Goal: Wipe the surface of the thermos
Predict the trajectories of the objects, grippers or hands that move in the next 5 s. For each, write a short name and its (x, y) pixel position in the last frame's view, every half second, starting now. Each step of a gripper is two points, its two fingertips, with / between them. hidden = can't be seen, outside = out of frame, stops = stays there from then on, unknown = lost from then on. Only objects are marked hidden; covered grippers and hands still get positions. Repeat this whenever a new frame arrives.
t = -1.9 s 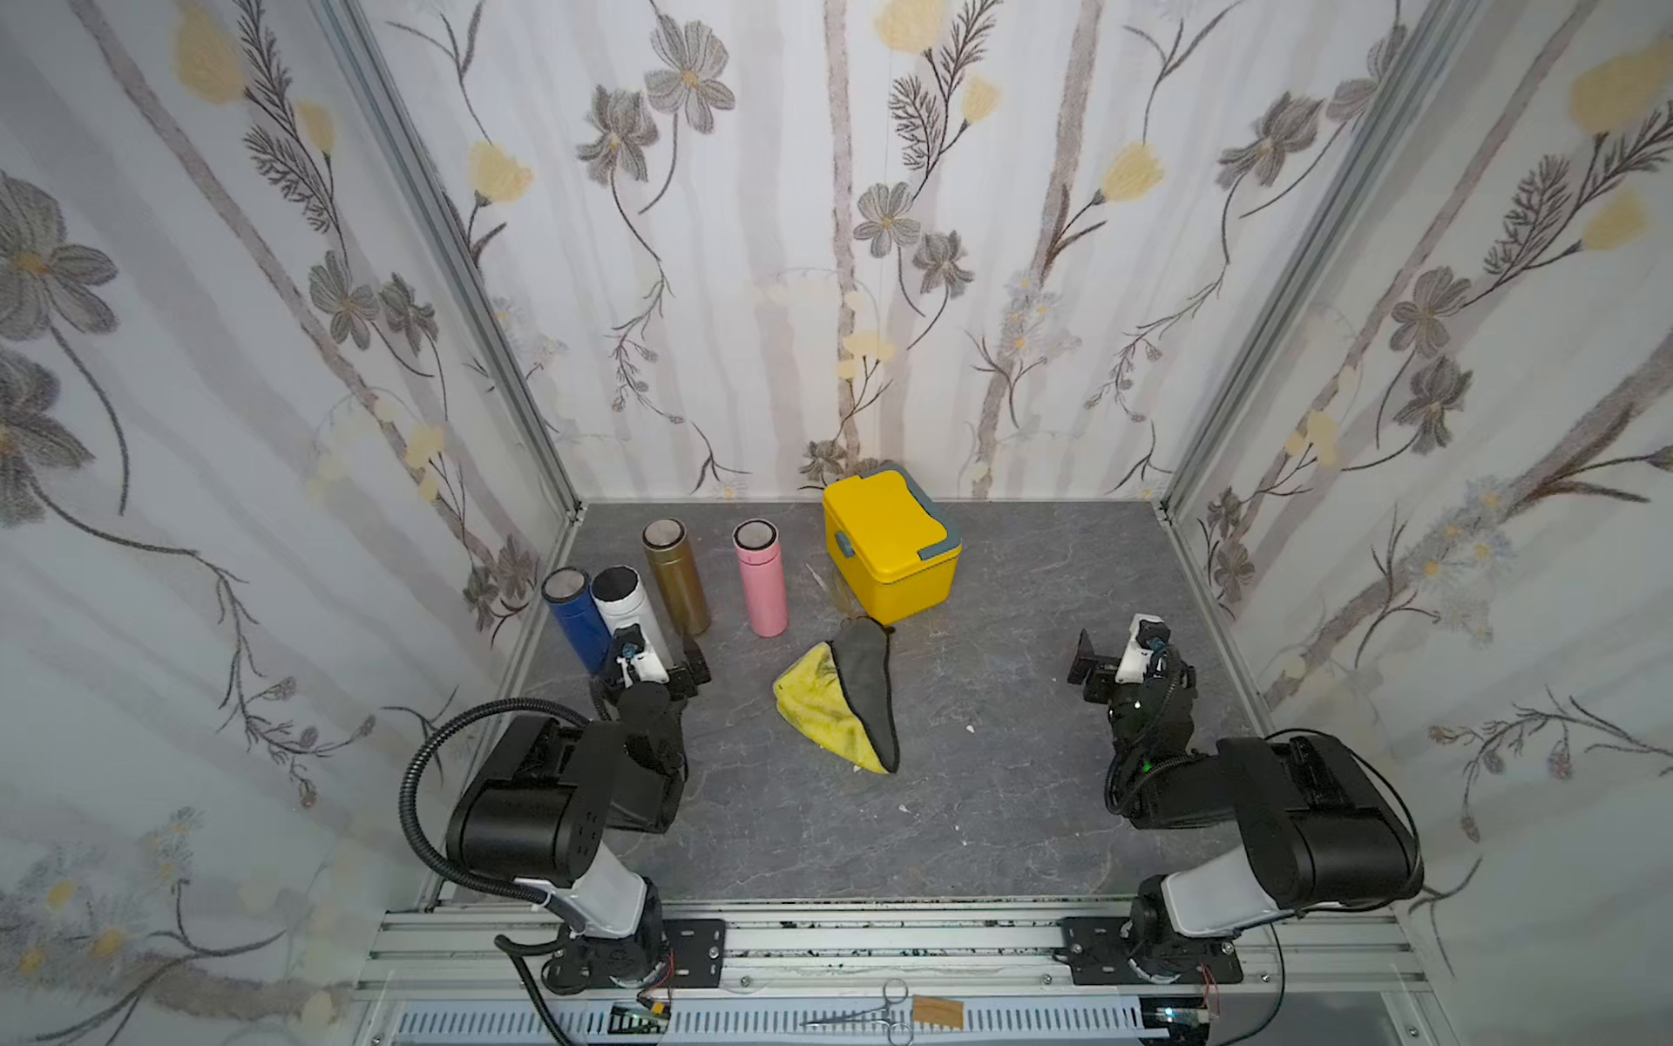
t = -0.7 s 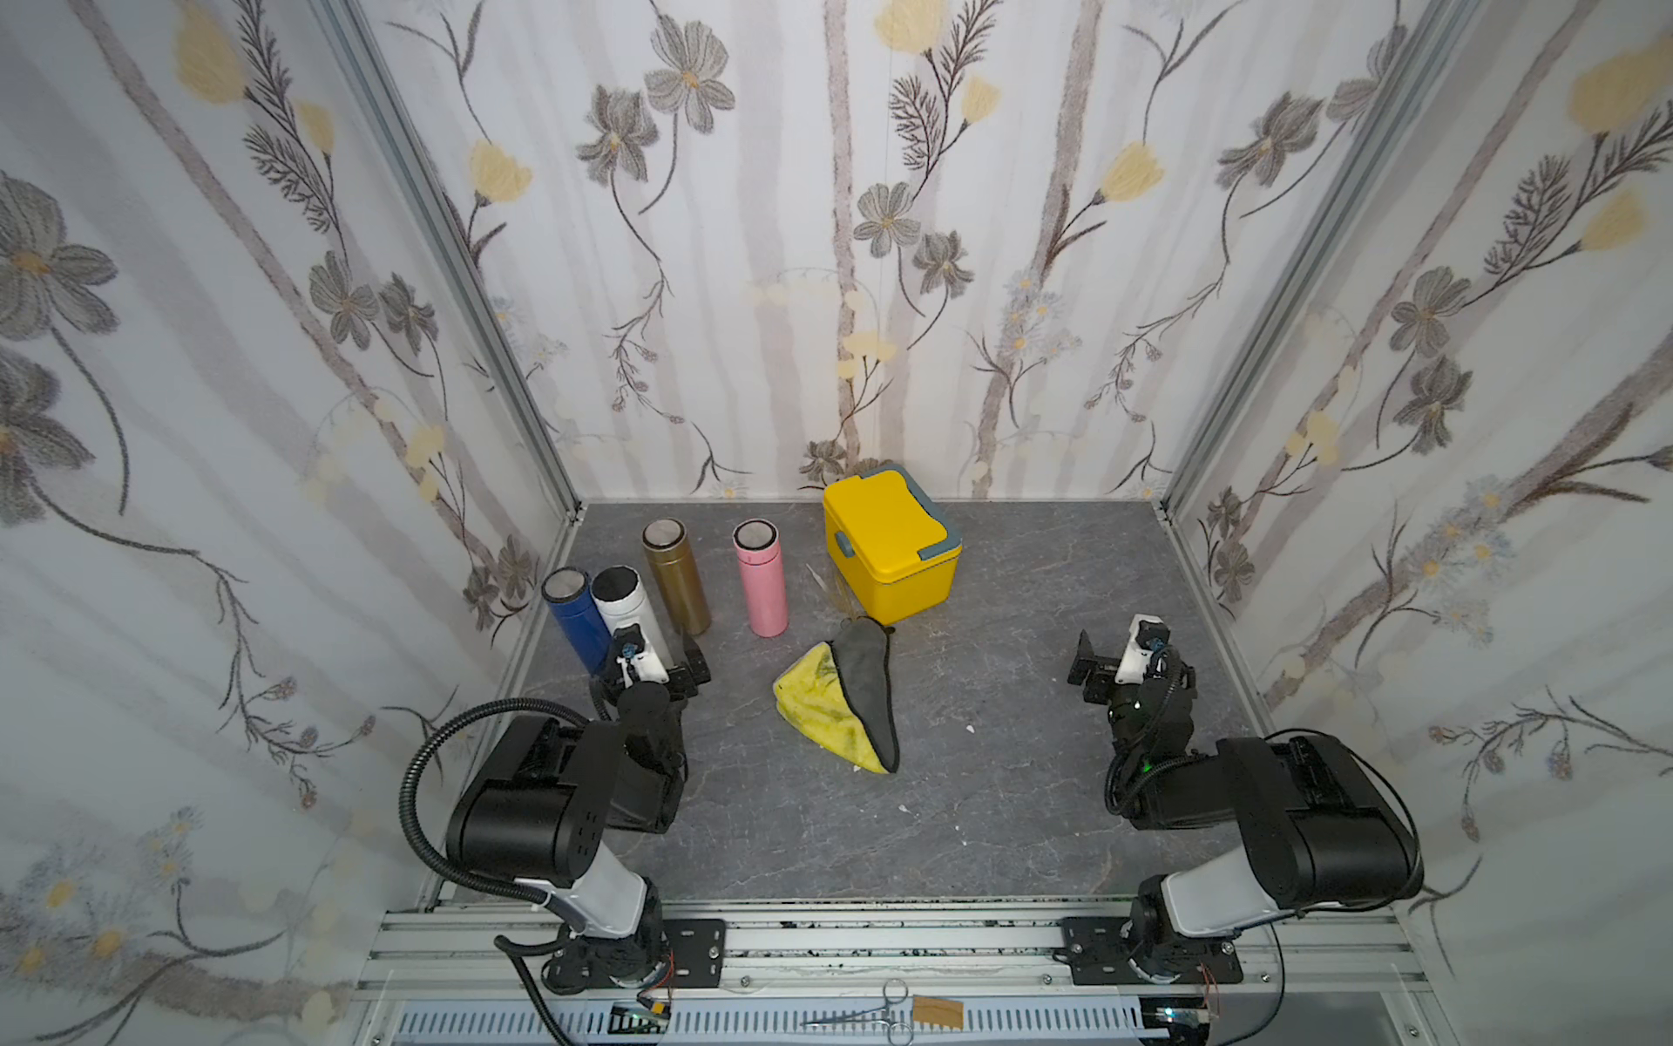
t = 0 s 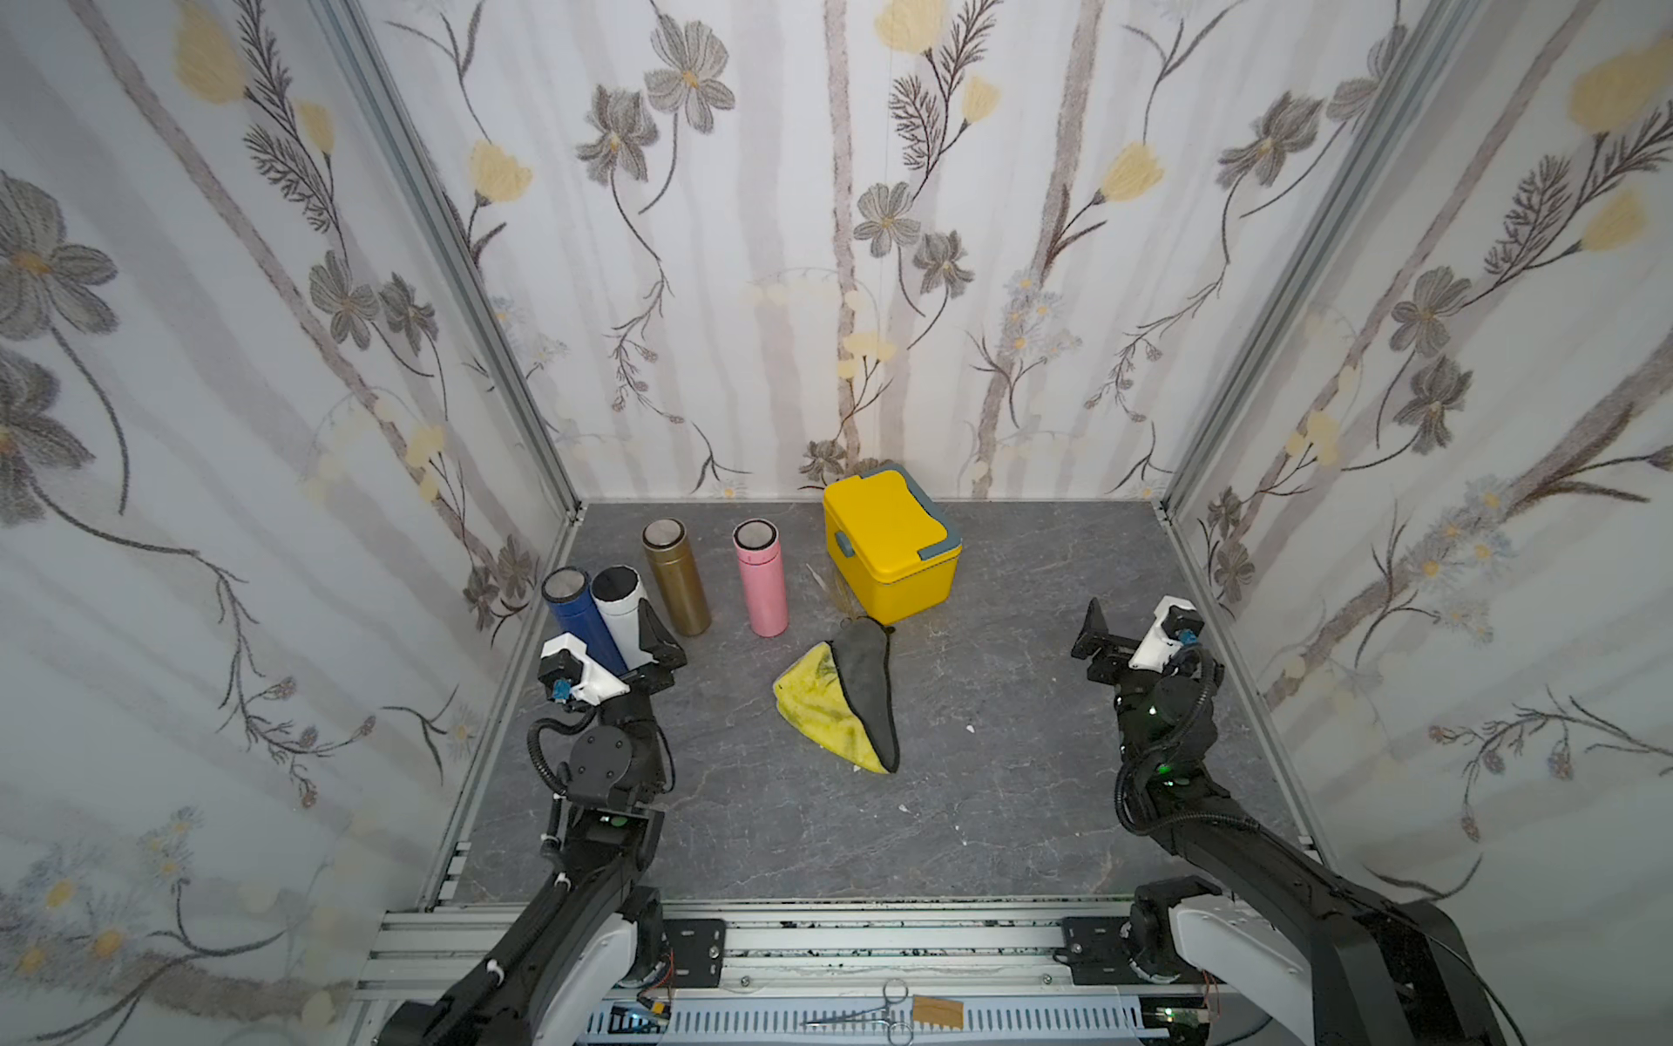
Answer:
yellow and grey cloth: (842, 696) (842, 696) (842, 696) (842, 696) (841, 695) (840, 692) (860, 705) (945, 711) (1080, 669) (1104, 679) (1108, 679)
robot's left gripper: (574, 633)/(644, 603) (622, 677)/(682, 656) (615, 681)/(670, 657) (634, 693)/(688, 667) (636, 692)/(691, 665) (636, 691)/(690, 664) (635, 691)/(689, 664) (640, 687)/(694, 661) (664, 653)/(720, 638) (694, 628)/(759, 627) (725, 569)/(791, 570)
robot's right gripper: (1093, 601)/(1163, 616) (1077, 627)/(1126, 647) (992, 646)/(1035, 657) (849, 666)/(904, 660) (801, 684)/(857, 668) (799, 689)/(853, 670) (830, 697)/(833, 696) (911, 681)/(915, 680) (1076, 638)/(1081, 640) (1119, 651)/(1123, 653) (1108, 645)/(1112, 647)

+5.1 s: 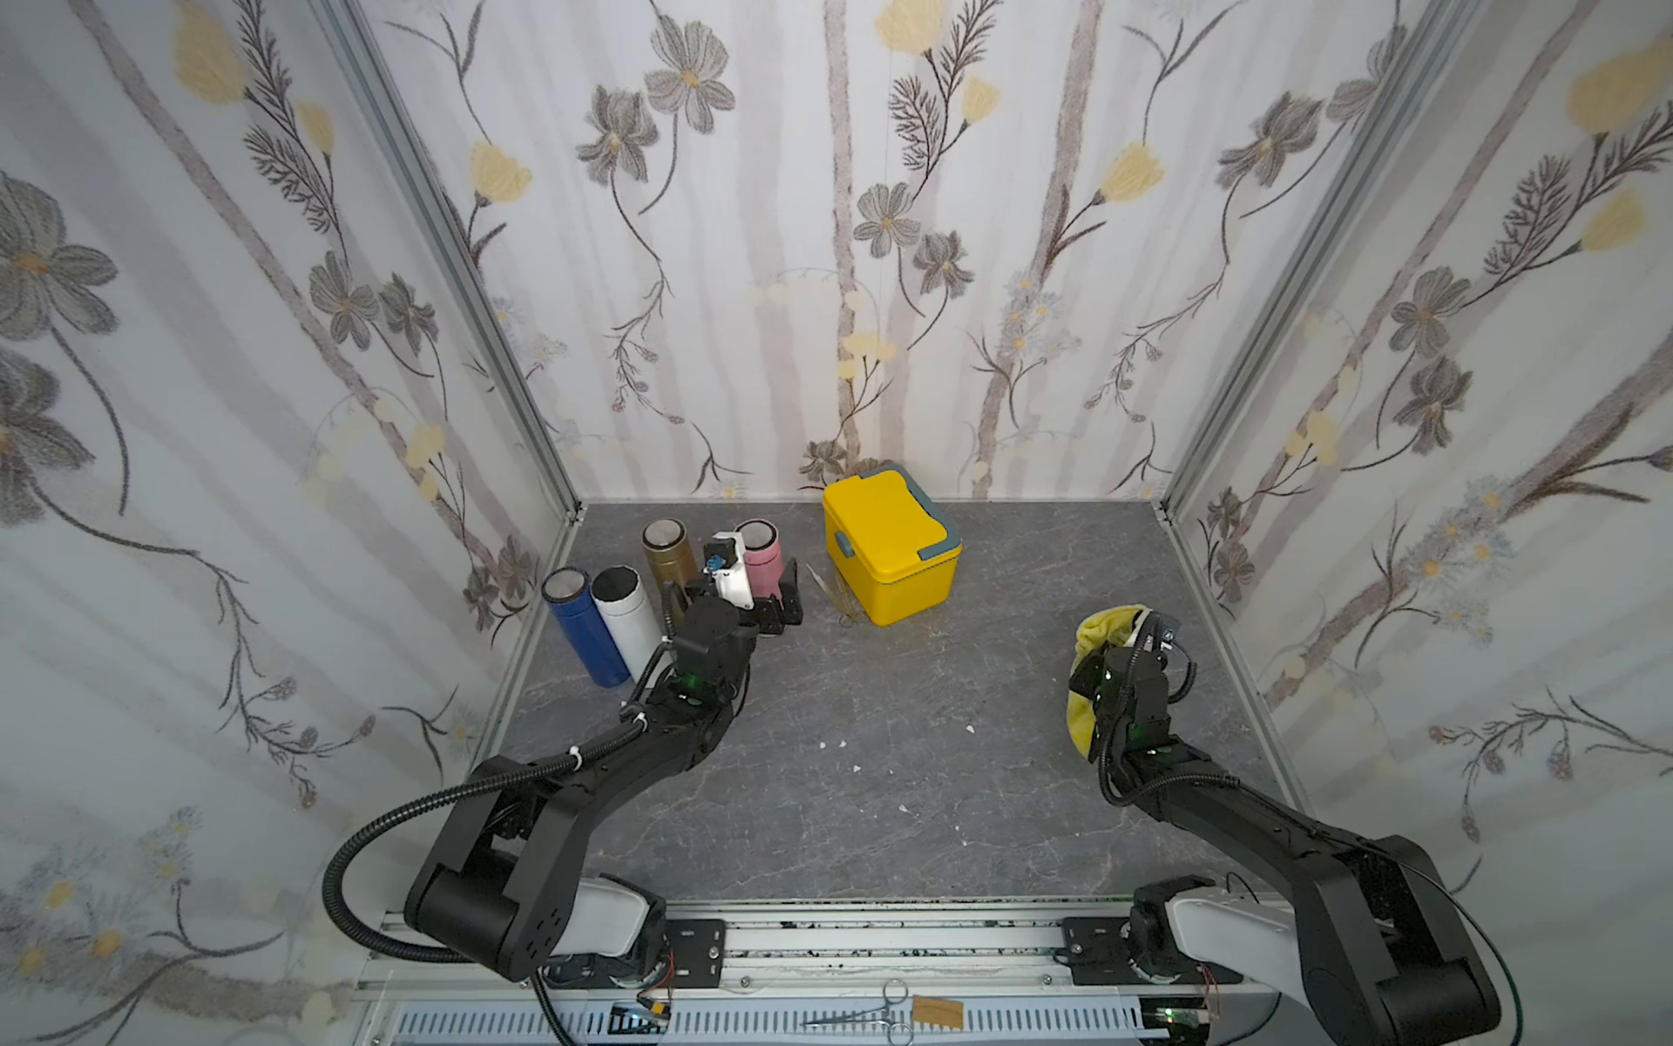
yellow and grey cloth: (1106, 677) (1100, 675) (1095, 672) (1092, 669) (1090, 669) (1081, 668) (987, 692) (913, 712) (919, 715) (924, 718) (907, 658)
pink thermos: (761, 578) (763, 578) (766, 578) (766, 578) (765, 575) (755, 604) (786, 643) (812, 674) (821, 671) (830, 667) (846, 648)
robot's left gripper: (726, 561)/(793, 562) (735, 538)/(799, 539) (735, 539)/(799, 540) (734, 531)/(793, 531) (746, 519)/(781, 520) (708, 553)/(747, 540) (780, 622)/(811, 620) (777, 602)/(815, 605) (779, 595)/(815, 597) (817, 591)/(852, 600) (838, 576)/(873, 588)
robot's right gripper: (1108, 644)/(1112, 646) (1101, 642)/(1106, 644) (1095, 639)/(1099, 641) (1091, 636)/(1096, 638) (1090, 634)/(1094, 636) (1082, 633)/(1086, 635) (943, 705)/(947, 704) (901, 693)/(904, 691) (908, 688)/(912, 686) (923, 698)/(926, 697) (881, 634)/(884, 633)

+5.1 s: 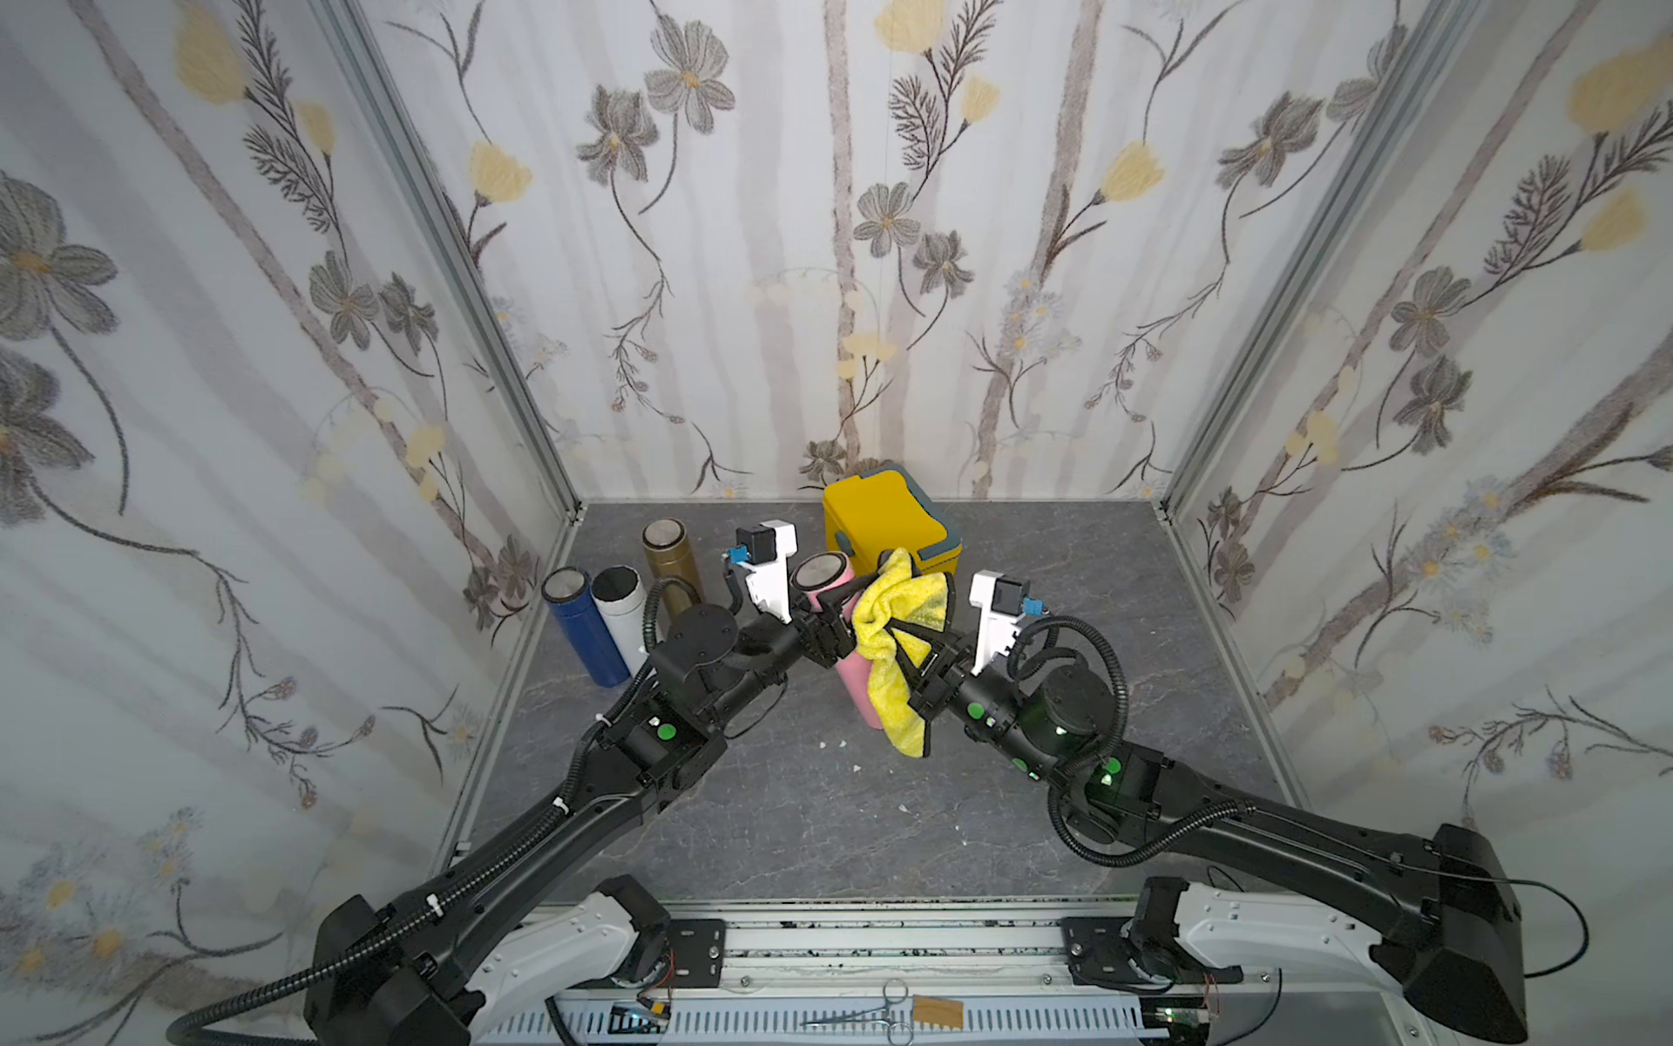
yellow and grey cloth: (902, 643) (923, 711) (899, 732) (897, 709) (902, 701) (906, 705) (912, 731) (907, 724) (899, 706) (899, 730) (899, 745)
pink thermos: (850, 643) (857, 643) (834, 669) (844, 672) (842, 677) (842, 689) (848, 697) (847, 714) (847, 717) stops
robot's left gripper: (843, 566)/(878, 580) (856, 566)/(890, 587) (841, 595)/(875, 624) (851, 599)/(883, 632) (852, 612)/(879, 654) (852, 624)/(877, 670) (865, 642)/(886, 692) (871, 672)/(885, 729) (872, 676)/(884, 736) (872, 681)/(883, 741) (882, 695)/(889, 756)
robot's right gripper: (882, 622)/(885, 621) (909, 688)/(911, 686) (878, 708)/(881, 707) (875, 687)/(877, 685) (878, 679)/(880, 678) (882, 691)/(885, 689) (886, 715)/(888, 714) (882, 703)/(884, 701) (875, 685)/(877, 684) (875, 705)/(877, 704) (876, 720)/(879, 719)

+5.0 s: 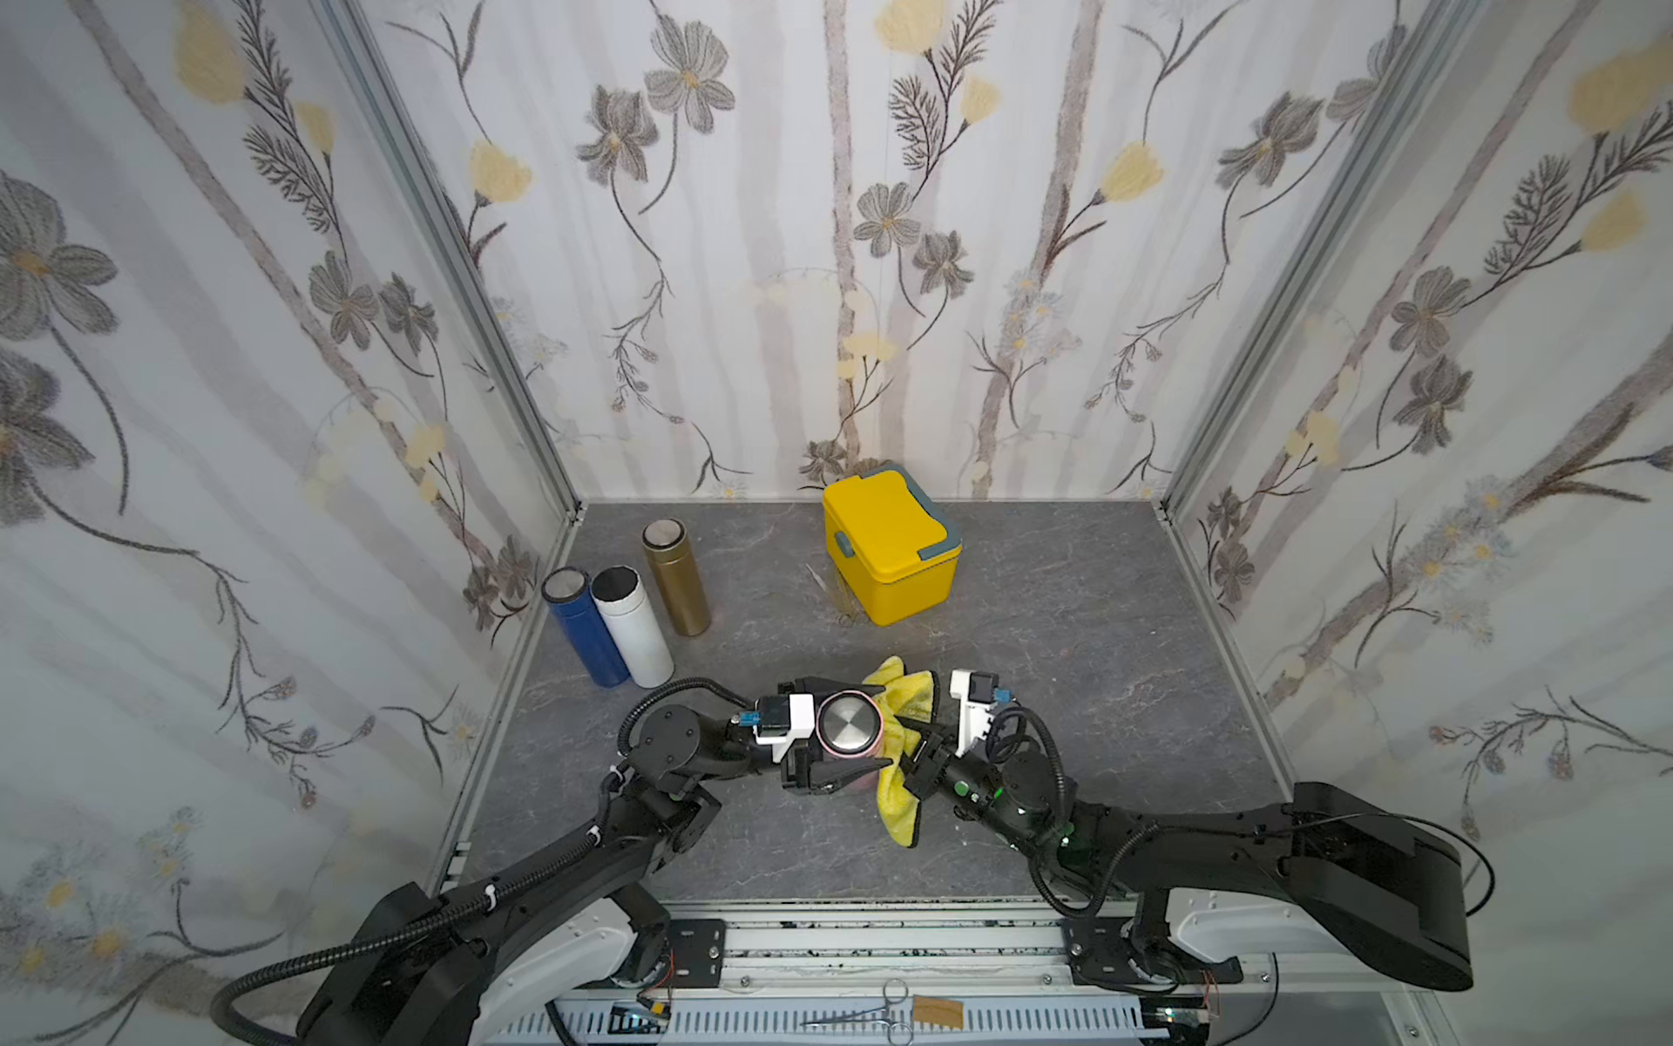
yellow and grey cloth: (899, 745) (899, 735) (897, 738) (891, 743) (884, 726) (883, 717) (877, 726) (870, 736) (868, 727) (866, 717) (878, 711)
pink thermos: (855, 727) (857, 732) (857, 741) (858, 747) (860, 752) (861, 755) (864, 763) (865, 768) (863, 766) (861, 765) (854, 741)
robot's left gripper: (882, 695)/(889, 756) (884, 701)/(890, 762) (886, 709)/(890, 772) (890, 718)/(890, 781) (894, 732)/(891, 795) (896, 740)/(891, 803) (897, 745)/(891, 807) (898, 755)/(889, 815) (896, 773)/(884, 833) (897, 775)/(886, 835) (883, 721)/(890, 782)
robot's right gripper: (876, 720)/(879, 719) (875, 712)/(877, 711) (875, 704)/(877, 703) (865, 699)/(867, 698) (867, 722)/(869, 720) (866, 730)/(868, 729) (857, 712)/(859, 710) (848, 707)/(850, 704) (837, 723)/(839, 722) (846, 735)/(849, 734) (855, 717)/(857, 715)

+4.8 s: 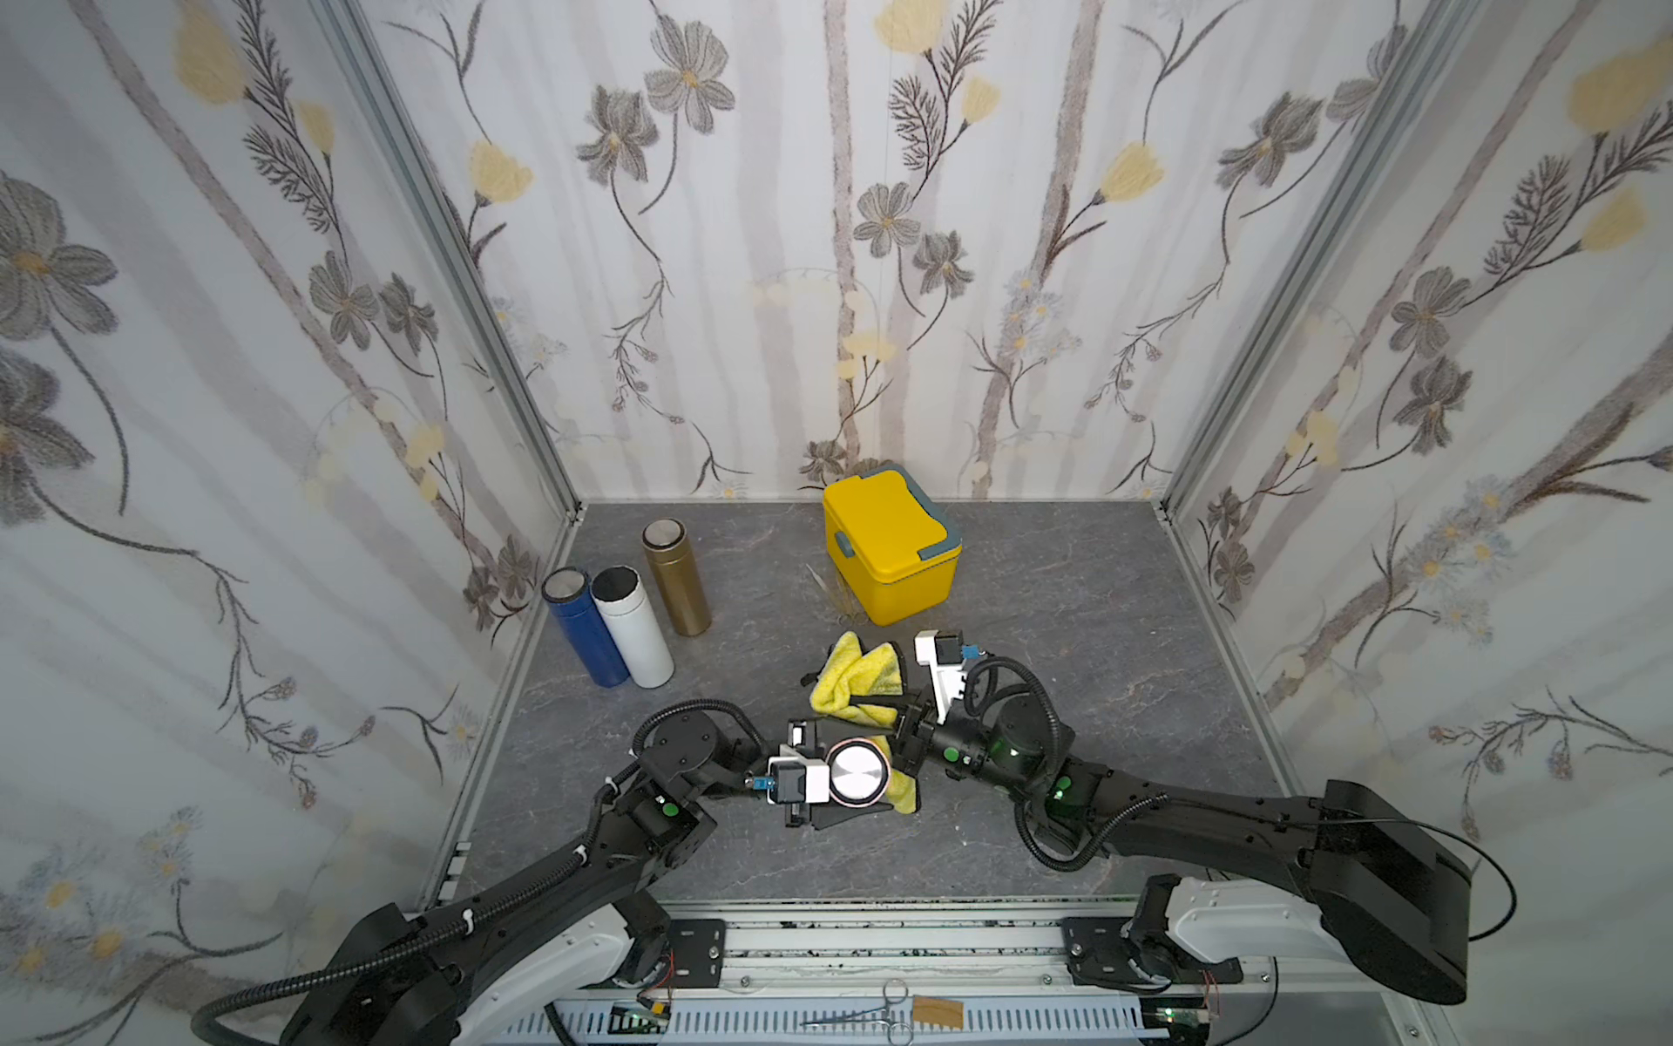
yellow and grey cloth: (865, 711) (897, 711) (891, 740) (878, 766) (865, 748) (865, 730) (857, 722) (851, 730) stops
pink thermos: (860, 764) (844, 706) (826, 662) (824, 651) (832, 644) (844, 637) (833, 630) (821, 631) (818, 636) stops
robot's left gripper: (890, 738)/(891, 800) (857, 647)/(883, 698) (822, 589)/(860, 618) (820, 582)/(860, 601) (819, 582)/(862, 594) (827, 580)/(873, 578) (781, 591)/(822, 568) (765, 604)/(801, 573) (754, 615)/(788, 580) stops
robot's right gripper: (846, 703)/(848, 701) (873, 691)/(875, 689) (868, 723)/(870, 721) (854, 749)/(856, 747) (839, 706)/(842, 704) (839, 693)/(842, 690) (859, 713)/(862, 710) (857, 715)/(861, 713) (808, 692)/(813, 690) (812, 693)/(817, 693) (847, 702)/(852, 702)

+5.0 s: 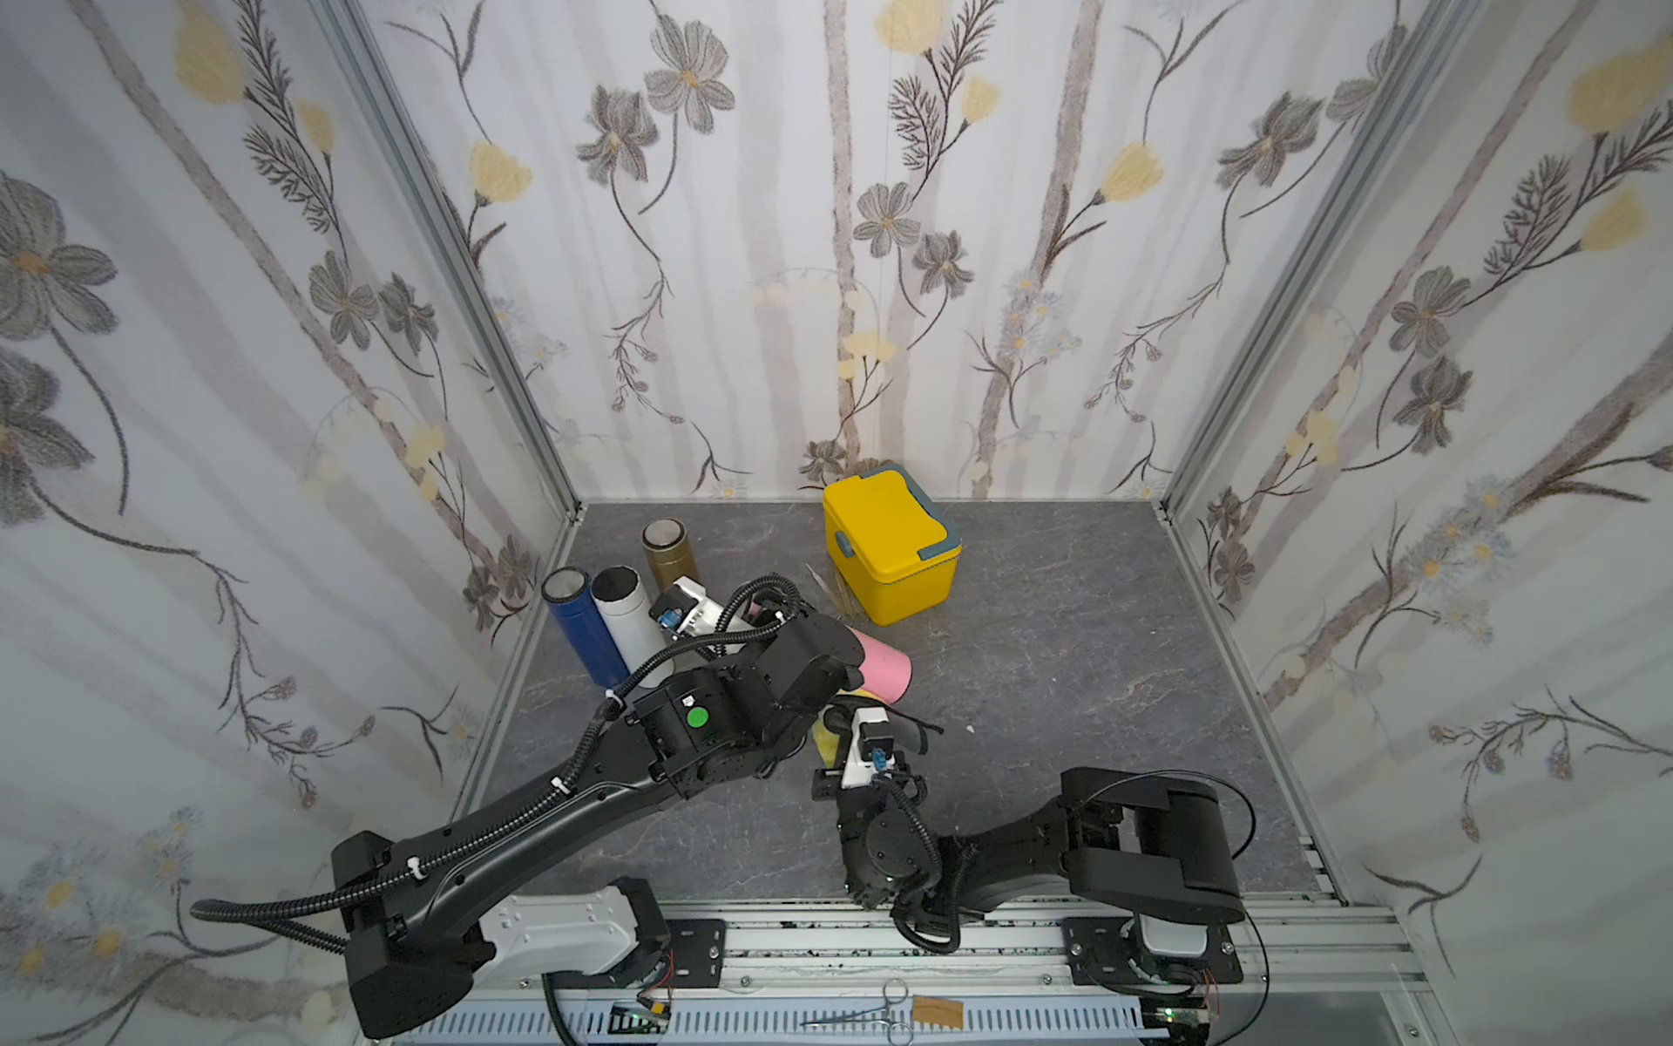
yellow and grey cloth: (844, 737) hidden hidden (855, 743) (859, 755) (866, 764) (874, 770) (876, 758) (889, 761) (899, 771) (907, 774)
pink thermos: (816, 649) (810, 643) (815, 639) (828, 644) (846, 646) (855, 657) (861, 672) (860, 667) (860, 672) (870, 677) (878, 685)
robot's left gripper: (750, 623)/(780, 585) (746, 621)/(775, 582) (747, 621)/(777, 583) (772, 600)/(814, 573) (809, 591)/(858, 589) (841, 600)/(888, 618) (854, 609)/(897, 640) (858, 607)/(900, 644) (861, 611)/(903, 651) (871, 617)/(910, 658) (881, 628)/(917, 671)
robot's right gripper: (847, 702)/(852, 702) (786, 674)/(792, 674) (799, 680)/(804, 679) (842, 710)/(847, 708) (848, 732)/(852, 731) (861, 724)/(864, 723) (863, 721)/(867, 720) (869, 720)/(872, 718) (877, 724)/(881, 722) (887, 736)/(890, 735) (898, 740)/(901, 739)

